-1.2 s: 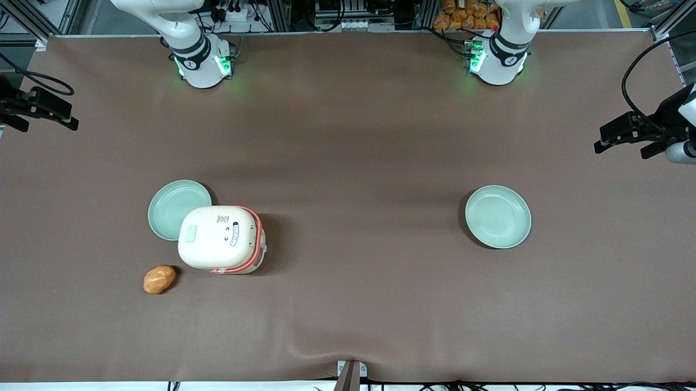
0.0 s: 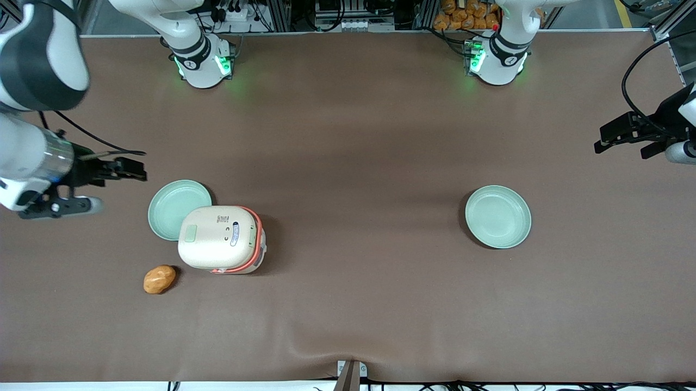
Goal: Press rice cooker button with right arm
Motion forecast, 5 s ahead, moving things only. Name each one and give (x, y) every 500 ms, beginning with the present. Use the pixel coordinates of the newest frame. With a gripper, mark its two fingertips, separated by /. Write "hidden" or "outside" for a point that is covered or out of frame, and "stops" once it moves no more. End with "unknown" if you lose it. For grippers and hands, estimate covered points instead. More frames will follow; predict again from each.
gripper: (106, 182)/(144, 176) (135, 198)/(166, 192) (167, 211)/(169, 210) (178, 228)/(179, 228) (183, 233)/(183, 233) (189, 232)/(189, 232) (191, 232)/(191, 232) (192, 232)/(193, 232) (191, 232)/(191, 232) (171, 222)/(175, 222) (105, 200)/(138, 196)

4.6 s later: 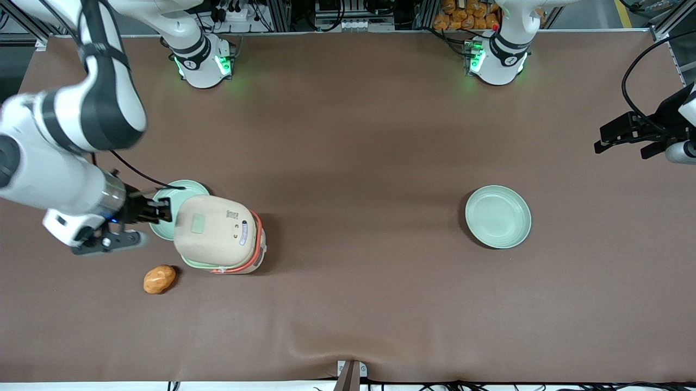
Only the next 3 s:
white rice cooker lid: (214, 231) (231, 226) stops
gripper: (159, 219)/(170, 217) (88, 191)/(127, 187) (49, 163)/(93, 159) (41, 137)/(85, 133) (33, 128)/(77, 125) stops

